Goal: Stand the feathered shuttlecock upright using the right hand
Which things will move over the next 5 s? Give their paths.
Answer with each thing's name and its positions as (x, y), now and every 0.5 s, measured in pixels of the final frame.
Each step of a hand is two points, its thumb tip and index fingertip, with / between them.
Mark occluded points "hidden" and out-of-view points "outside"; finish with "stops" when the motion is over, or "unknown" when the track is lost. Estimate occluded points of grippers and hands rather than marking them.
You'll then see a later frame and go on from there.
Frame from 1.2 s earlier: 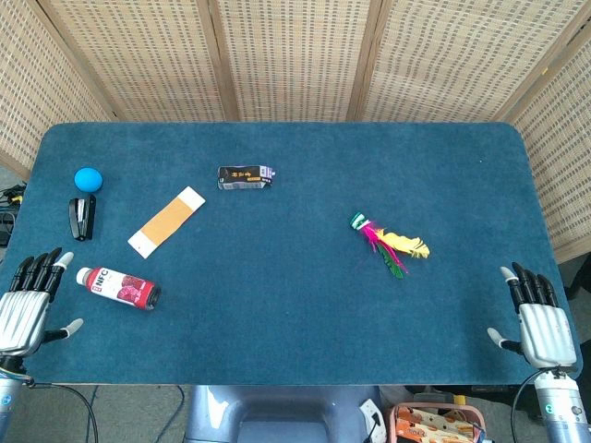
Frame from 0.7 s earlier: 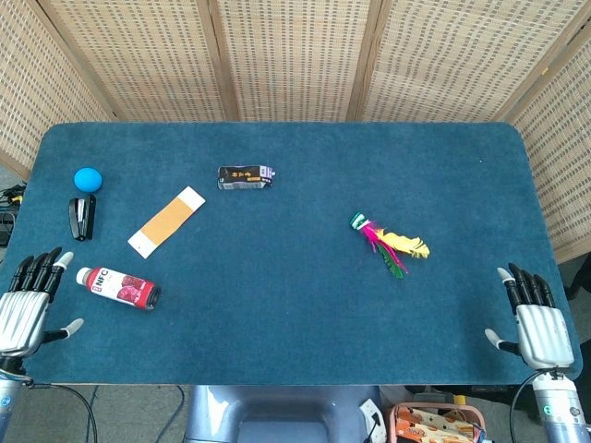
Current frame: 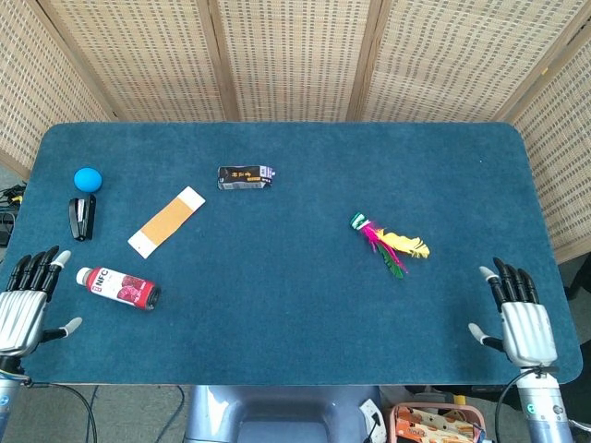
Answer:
colorful feathered shuttlecock: (388, 243) (388, 243) (388, 243) (388, 243) (388, 243) (388, 243) (388, 243) (388, 243) (387, 243) (386, 232) (392, 229)
right robot hand: (471, 326)/(481, 269) (412, 308)/(414, 268) (392, 295)/(396, 257) (390, 280)/(396, 244) (390, 275)/(397, 244) (391, 269)/(397, 247) (395, 265)/(399, 250) (399, 264)/(402, 253) (399, 264)/(402, 254) (399, 251)/(402, 241) (401, 242)/(403, 233)

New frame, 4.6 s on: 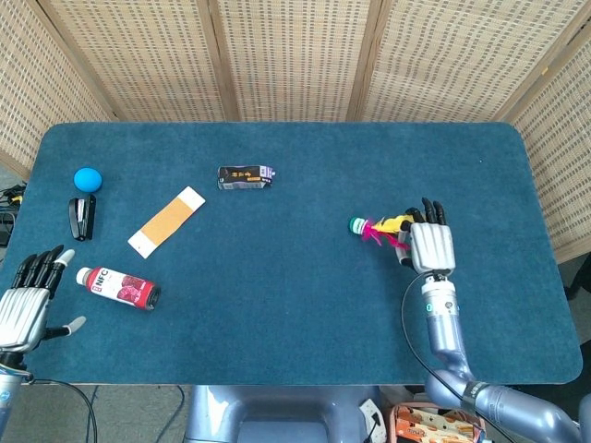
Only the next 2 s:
right robot hand: (399, 247)/(402, 238) (401, 241)/(403, 232) (401, 236)/(401, 228) (395, 237)/(391, 207) (411, 238)/(409, 187)

